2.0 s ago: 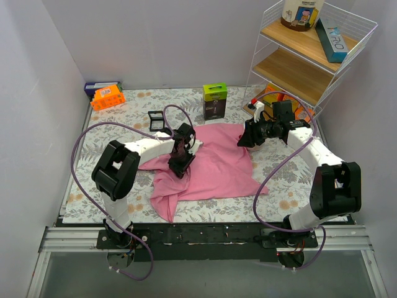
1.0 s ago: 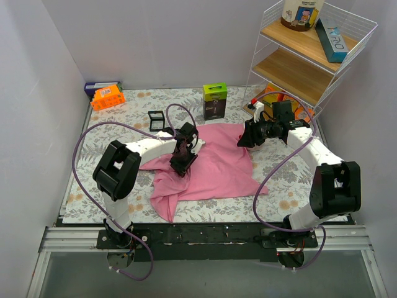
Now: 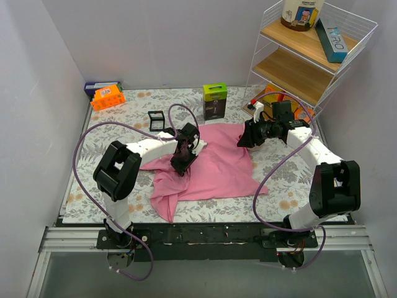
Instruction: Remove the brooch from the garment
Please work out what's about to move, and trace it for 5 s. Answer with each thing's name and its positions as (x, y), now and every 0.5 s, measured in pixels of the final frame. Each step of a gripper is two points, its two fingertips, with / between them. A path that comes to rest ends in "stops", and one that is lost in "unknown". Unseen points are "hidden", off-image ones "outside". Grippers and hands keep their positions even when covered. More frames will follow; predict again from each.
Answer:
robot's left gripper: (181, 174)/(183, 175) (180, 173)/(182, 174) (180, 171)/(181, 172) (175, 153)/(176, 154) (151, 145)/(152, 145) (124, 169)/(125, 169) (117, 172)/(119, 173) (118, 172)/(120, 172) (119, 169)/(120, 169) (117, 163)/(119, 163) (117, 158)/(119, 158)
robot's right gripper: (237, 144)/(241, 142) (237, 144)/(241, 142) (237, 145)/(241, 142) (234, 140)/(237, 138) (203, 143)/(206, 139) (194, 156)/(197, 152) (187, 163)/(190, 158) (187, 166)/(187, 165) (168, 173)/(168, 173) (147, 170)/(148, 169) (168, 150)/(170, 143)

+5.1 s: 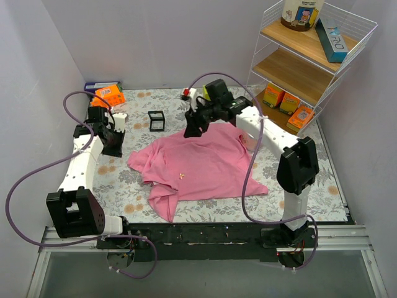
robot's left gripper: (120, 155)/(121, 155) (161, 144)/(162, 145) (180, 160)/(181, 161) (183, 167)/(184, 168) (180, 172)/(181, 172) stops
robot's right gripper: (183, 137)/(186, 131) (227, 152)/(231, 146) (239, 168)/(244, 161) (238, 167)/(244, 158) (237, 168)/(244, 159) (237, 168)/(244, 159) (238, 167)/(246, 158) stops

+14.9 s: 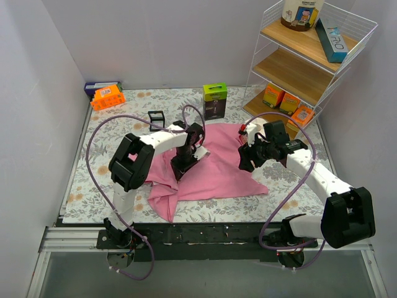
small gold brooch: (179, 179) (179, 179) (182, 173) (183, 172) (183, 171) (183, 171) (183, 171) hidden (182, 170) (183, 170) (187, 170)
robot's left gripper: (178, 179)/(179, 180) (177, 178)/(178, 179) (183, 170)/(184, 171) (183, 168)/(187, 171) (185, 159)/(193, 166) (177, 162)/(182, 166) (178, 169)/(182, 172) (179, 170)/(184, 173) (179, 171)/(181, 172) (179, 171)/(180, 172) (181, 165)/(182, 166)

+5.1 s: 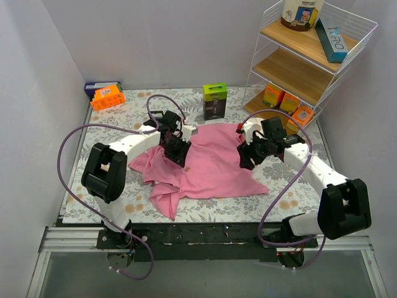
robot's left gripper: (181, 165)/(184, 166) (182, 167)/(187, 169) (186, 168)/(190, 171) (187, 168)/(188, 169) (188, 163)/(191, 165) (190, 165)/(195, 169) (194, 166)/(196, 168) (193, 168)/(195, 169) (192, 165)/(193, 166) (194, 170)/(195, 170) (195, 170)/(197, 170)
robot's right gripper: (240, 166)/(248, 157) (240, 166)/(248, 157) (241, 166)/(249, 157) (241, 166)/(249, 157) (235, 157)/(242, 149) (220, 157)/(225, 147) (221, 157)/(226, 147) (222, 159)/(227, 149) (215, 165)/(213, 156) (196, 163)/(194, 160) (194, 169)/(192, 166)

